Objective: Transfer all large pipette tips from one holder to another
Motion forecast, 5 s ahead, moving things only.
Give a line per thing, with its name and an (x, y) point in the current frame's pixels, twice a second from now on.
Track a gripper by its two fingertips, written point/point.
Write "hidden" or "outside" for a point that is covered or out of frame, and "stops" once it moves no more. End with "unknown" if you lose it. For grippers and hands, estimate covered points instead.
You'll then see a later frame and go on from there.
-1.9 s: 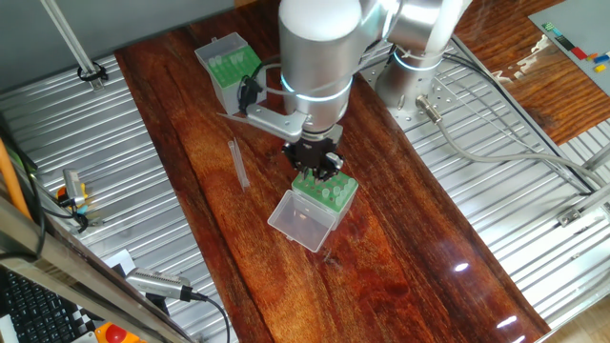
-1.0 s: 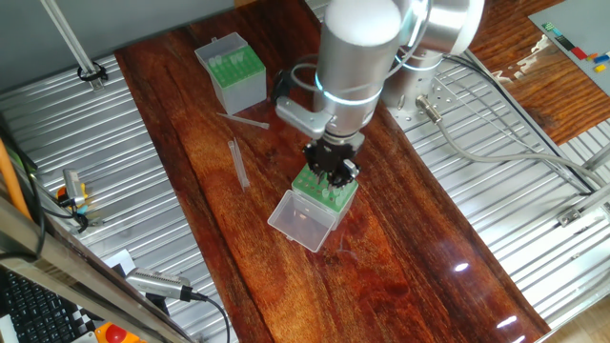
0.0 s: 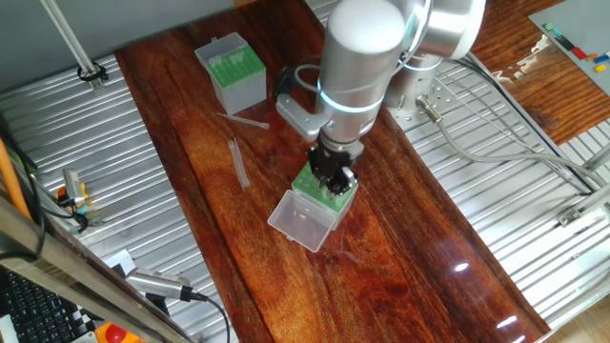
large clear pipette tip: (325, 201) (325, 201) (325, 201) (325, 201) (323, 199) (327, 189) (334, 177) (335, 170) (336, 164) (322, 148) (298, 123)
gripper: (331, 193)/(324, 187) (330, 195)/(324, 189) (330, 195)/(324, 190) (331, 195)/(325, 189) (326, 194)/(323, 191) (333, 176)/(329, 174) (342, 157)/(338, 155) (342, 148)/(338, 146) (342, 148)/(338, 146) (328, 135)/(323, 133) (296, 103)/(292, 102)

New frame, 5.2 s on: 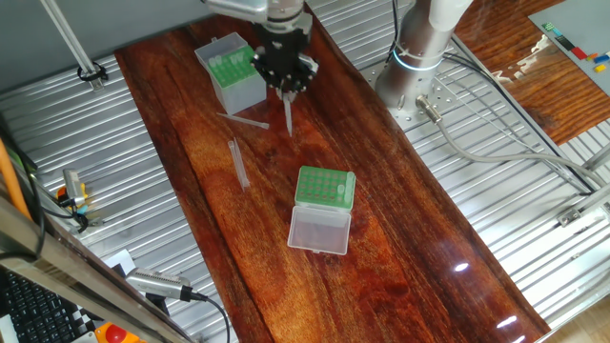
large clear pipette tip: (288, 113) (274, 94) (262, 74) (251, 57) (234, 32) (232, 30) (225, 34) (218, 35) (216, 37) (217, 42) (218, 43)
gripper: (289, 96)/(285, 95) (271, 73)/(267, 72) (263, 59)/(260, 58) (249, 41)/(246, 39) (233, 17)/(229, 15) (230, 14)/(226, 14) (223, 18)/(219, 17) (214, 17)/(210, 16) (216, 19)/(212, 18) (216, 24)/(213, 23) (219, 28)/(215, 27)

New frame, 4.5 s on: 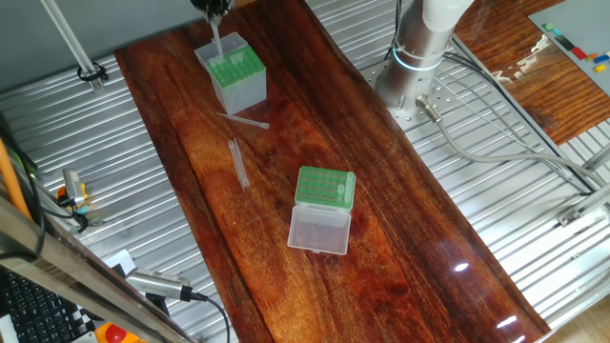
large clear pipette tip: (217, 42) (218, 43) (219, 45) (221, 45) (223, 46) (224, 46) (226, 57) (230, 71) stops
gripper: (216, 24)/(213, 23) (219, 28)/(215, 27) (219, 27)/(216, 26) (222, 25)/(218, 24) (224, 25)/(220, 24) (224, 29)/(220, 28) (225, 33)/(219, 31) (238, 35)/(215, 27) (239, 37)/(220, 28) (247, 47)/(232, 41) (280, 79)/(257, 70)

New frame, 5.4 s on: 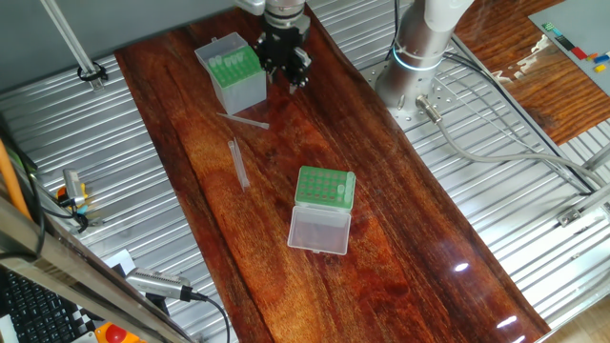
gripper: (291, 89)/(276, 82) (303, 104)/(287, 97) (328, 137)/(312, 129) (323, 132)/(315, 128) (350, 158)/(333, 152) (355, 160)/(338, 154) (359, 174)/(342, 169) (360, 174)/(343, 169) (362, 174)/(346, 169) (362, 175)/(345, 170) (357, 174)/(349, 172)

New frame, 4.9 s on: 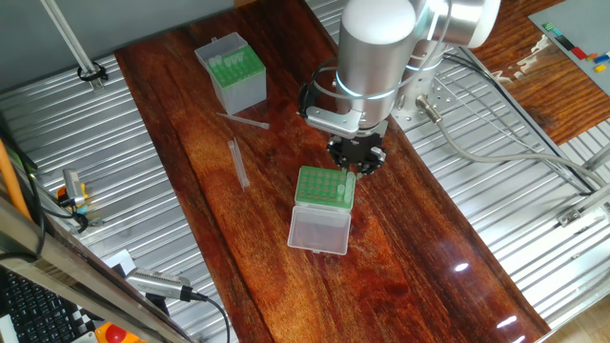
large clear pipette tip: (349, 184) (349, 184) (347, 183) (349, 171) (352, 157) (352, 147) (346, 144) (336, 136) (307, 109) (278, 82) (255, 63)
gripper: (357, 174)/(349, 172) (356, 176)/(348, 173) (352, 173)/(348, 172) (356, 155)/(352, 154) (360, 139)/(355, 138) (357, 132)/(353, 131) (357, 133)/(353, 131) (329, 104)/(325, 102) (302, 79)/(298, 77) (269, 56)/(265, 55) (247, 42)/(243, 41)

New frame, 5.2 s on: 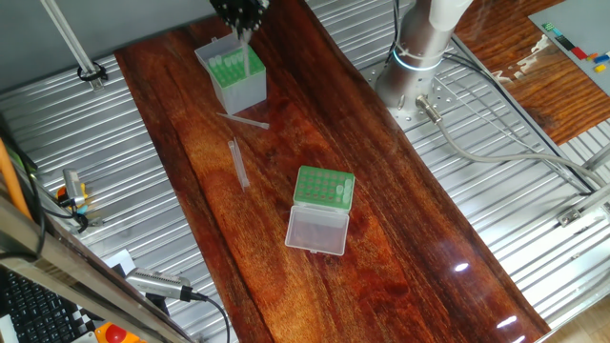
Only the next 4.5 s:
large clear pipette tip: (246, 56) (228, 40) (221, 36) (216, 37) (215, 41) (217, 45) (219, 46) (220, 49) (220, 53) (220, 54)
gripper: (245, 40)/(242, 39) (223, 20)/(219, 19) (223, 18)/(219, 17) (215, 19)/(211, 17) (214, 24)/(211, 23) (217, 26)/(214, 25) (219, 27)/(216, 26) (219, 30)/(216, 28) (220, 35)/(217, 34) (218, 40)/(215, 39)

